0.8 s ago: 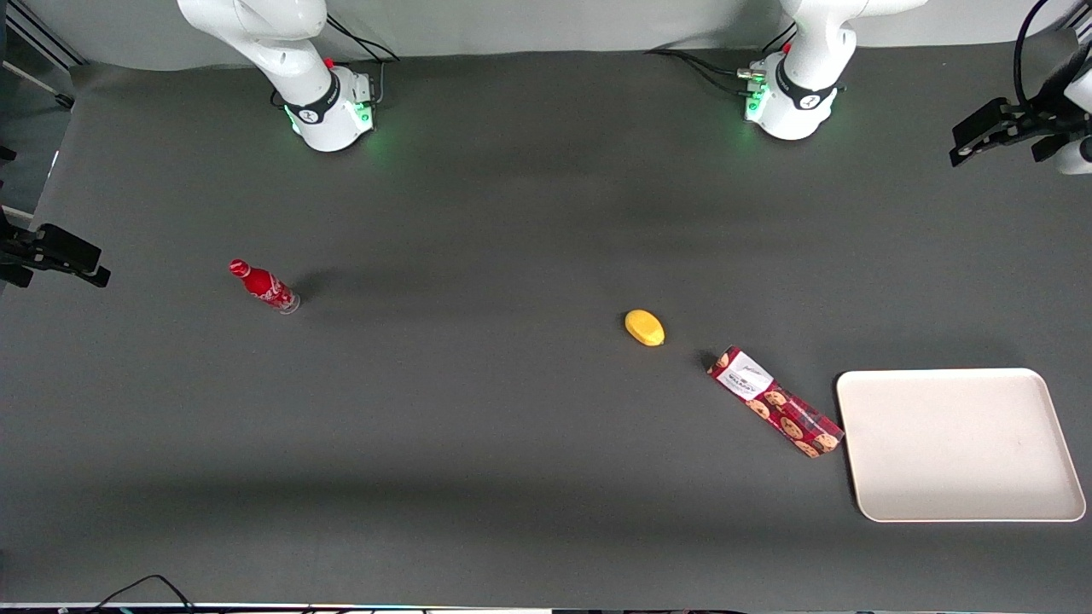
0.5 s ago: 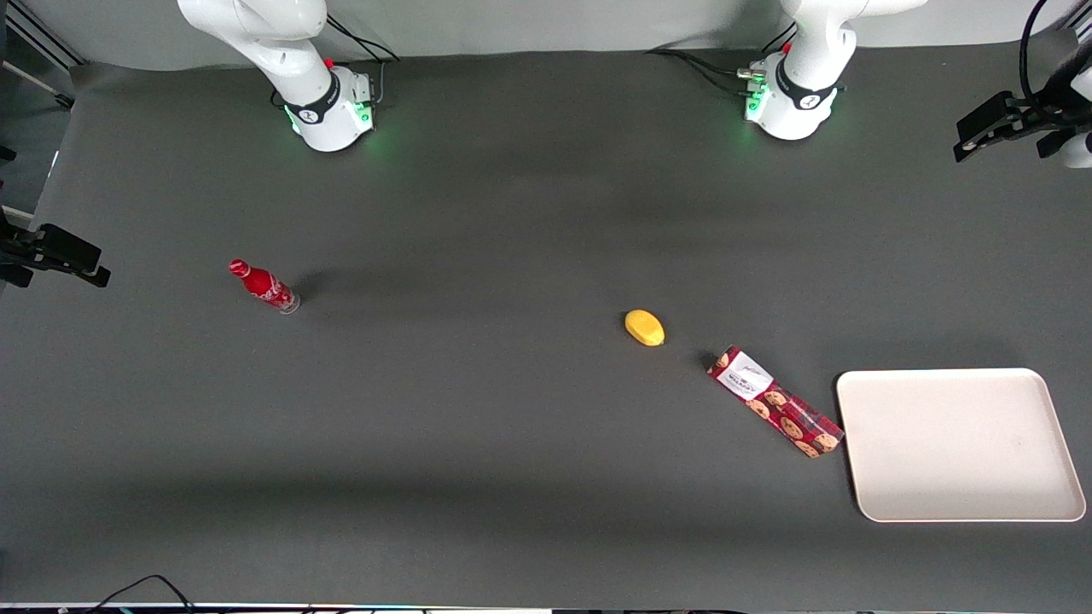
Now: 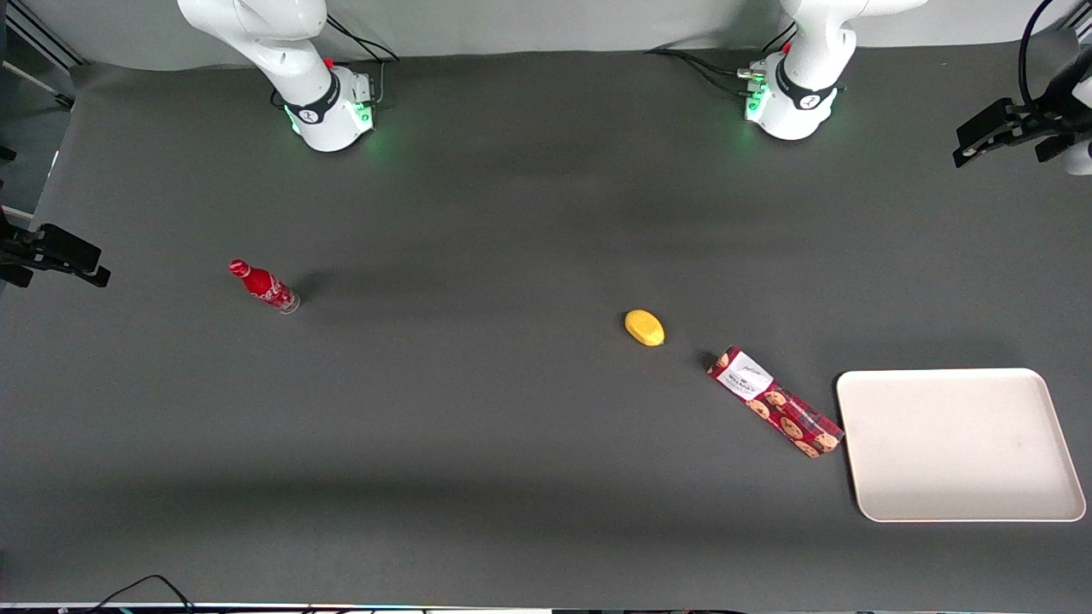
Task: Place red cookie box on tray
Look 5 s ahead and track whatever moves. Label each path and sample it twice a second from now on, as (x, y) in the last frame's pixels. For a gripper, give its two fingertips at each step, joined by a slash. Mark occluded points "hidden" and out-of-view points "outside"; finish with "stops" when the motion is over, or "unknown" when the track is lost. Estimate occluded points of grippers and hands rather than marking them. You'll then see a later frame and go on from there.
red cookie box: (776, 403) (776, 403) (776, 403) (776, 403) (775, 403) (777, 404) (820, 404) (950, 401) (1042, 416) (1058, 432) (1054, 441)
right gripper: (957, 131)/(955, 164) (947, 216)/(945, 241) (871, 329)/(864, 351) (810, 399)/(796, 424) (783, 399)/(763, 426) (787, 398)/(766, 419) (833, 397)/(810, 417) (970, 394)/(937, 408) (1065, 406)/(1025, 413) (1079, 420)/(1037, 424) (1075, 428)/(1030, 432)

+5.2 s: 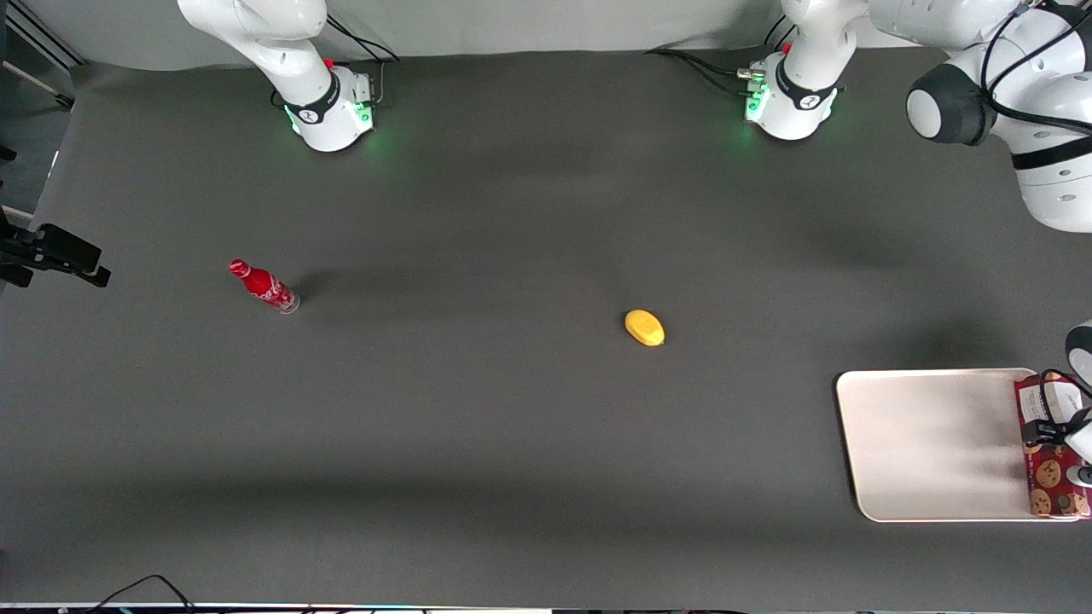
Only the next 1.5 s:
right gripper: (1073, 432)/(1027, 435) (1090, 403)/(1075, 406) outside (991, 176)/(981, 203)

